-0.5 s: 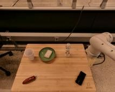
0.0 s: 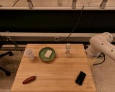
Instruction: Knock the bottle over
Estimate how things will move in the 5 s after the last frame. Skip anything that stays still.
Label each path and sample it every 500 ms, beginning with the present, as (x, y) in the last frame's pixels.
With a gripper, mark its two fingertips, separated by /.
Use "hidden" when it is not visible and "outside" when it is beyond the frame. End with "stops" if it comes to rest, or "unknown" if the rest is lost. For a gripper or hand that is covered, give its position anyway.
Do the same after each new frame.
robot's right gripper: (89, 67)/(85, 54) (89, 67)/(85, 54) (89, 67)/(85, 54) (88, 65)/(85, 52) (88, 64)/(85, 51) (88, 63)/(85, 50) (87, 62)/(85, 50) (87, 61)/(85, 49) (87, 61)/(84, 49) (87, 60)/(84, 48) (86, 59)/(84, 48)

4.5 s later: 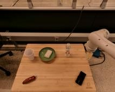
robot's right gripper: (87, 60)/(84, 48) (86, 59)/(84, 48) (86, 59)/(84, 47) (86, 58)/(84, 47) (85, 58)/(83, 46) (85, 57)/(83, 46) (85, 57)/(83, 46) (85, 56)/(83, 45) (85, 56)/(83, 45) (85, 56)/(83, 45) (82, 58)/(79, 47)

